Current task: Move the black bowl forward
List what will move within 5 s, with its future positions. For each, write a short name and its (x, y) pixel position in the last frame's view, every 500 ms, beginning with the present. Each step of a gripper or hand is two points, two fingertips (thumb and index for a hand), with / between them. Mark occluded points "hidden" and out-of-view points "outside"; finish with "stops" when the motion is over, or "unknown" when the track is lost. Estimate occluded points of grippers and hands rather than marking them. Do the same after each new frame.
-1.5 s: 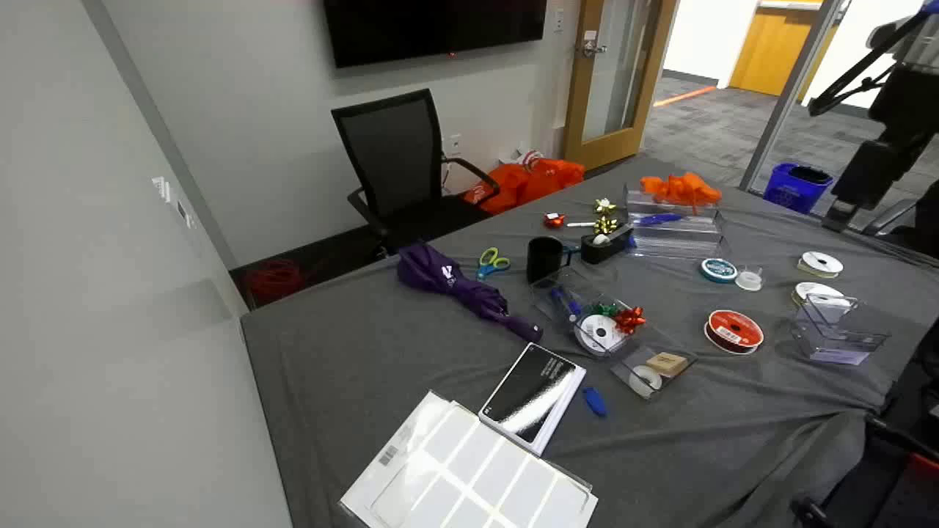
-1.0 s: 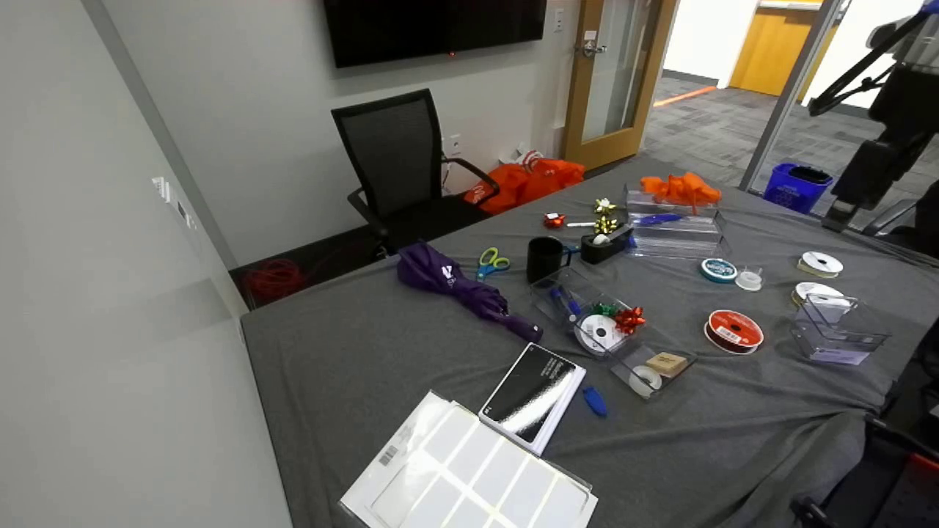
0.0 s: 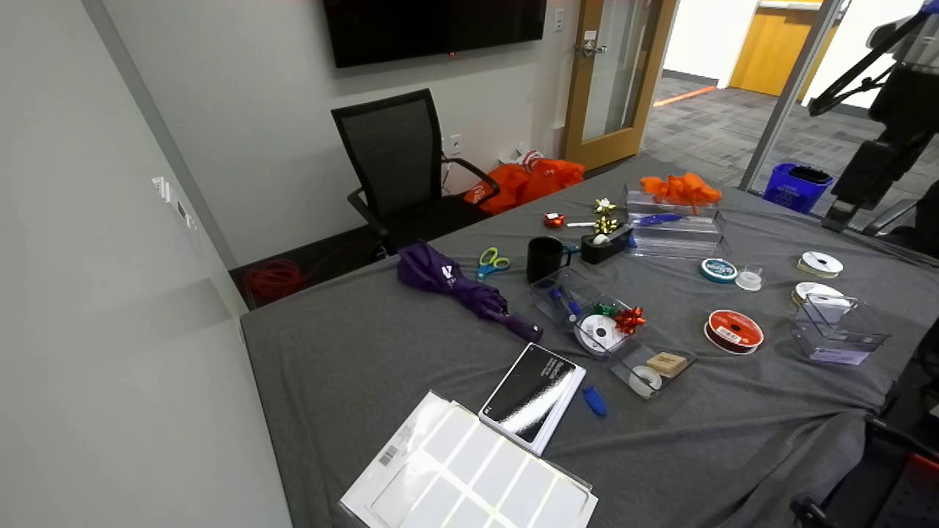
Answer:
robot gripper: (832, 227)/(863, 208) (832, 227)/(863, 208) (832, 227)/(863, 208) (832, 227)/(863, 208) (832, 227)/(863, 208) (832, 227)/(863, 208) (832, 227)/(863, 208) (827, 226)/(860, 208) (817, 224)/(855, 209) (807, 222)/(850, 210) (774, 212)/(782, 199)

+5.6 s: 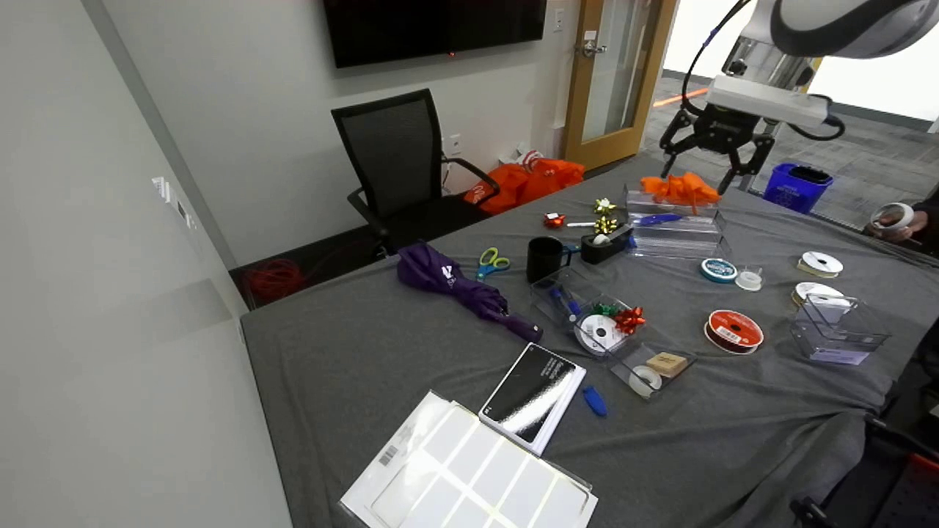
robot gripper: (719, 195)/(662, 179) (686, 185)/(638, 165) (681, 185)/(636, 164) (645, 198)/(608, 178) (621, 217)/(593, 198) (618, 227)/(592, 208) (619, 233)/(594, 215) (621, 237)/(596, 219) (619, 241)/(594, 223) (617, 246)/(592, 230) (614, 250)/(592, 236)
human hand: (901, 217)/(888, 236) (924, 202)/(914, 216) outside outside outside outside outside outside outside outside outside

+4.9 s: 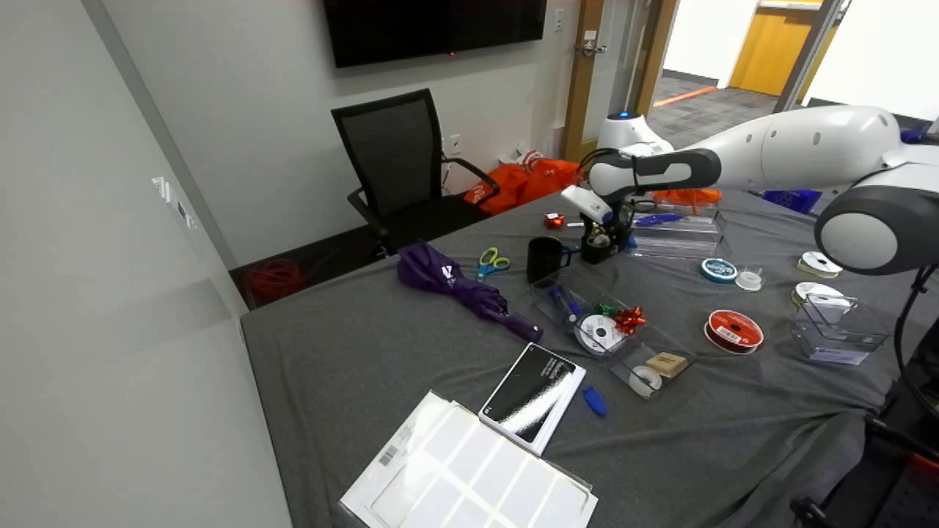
black tape dispenser: (606, 243) (607, 245) (604, 236) (601, 226) (610, 226) (623, 229) (641, 227) (661, 221) (661, 230) (656, 249) (652, 269)
robot gripper: (615, 251)/(590, 235) (612, 249)/(599, 240) (609, 240)/(598, 232) (606, 231)/(595, 223) (617, 230)/(604, 223) (631, 231)/(616, 226) (651, 228)/(633, 225) (671, 221)/(650, 220) (670, 229)/(650, 229) (665, 248)/(647, 250) (660, 266)/(643, 271)

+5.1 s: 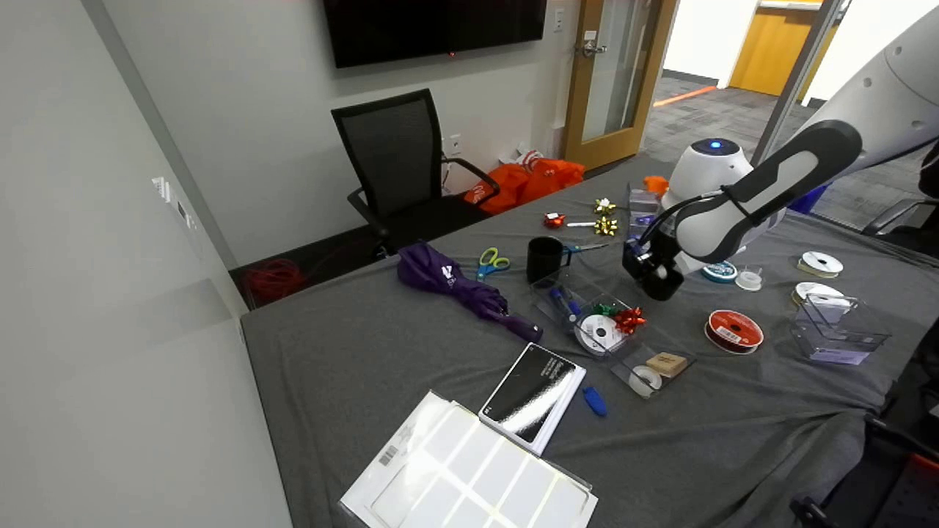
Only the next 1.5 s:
black tape dispenser: (651, 271) (660, 281) (662, 293) (663, 304)
robot gripper: (659, 268)/(643, 274) (668, 278)/(653, 285) (668, 290)/(653, 298) (672, 295)/(650, 307)

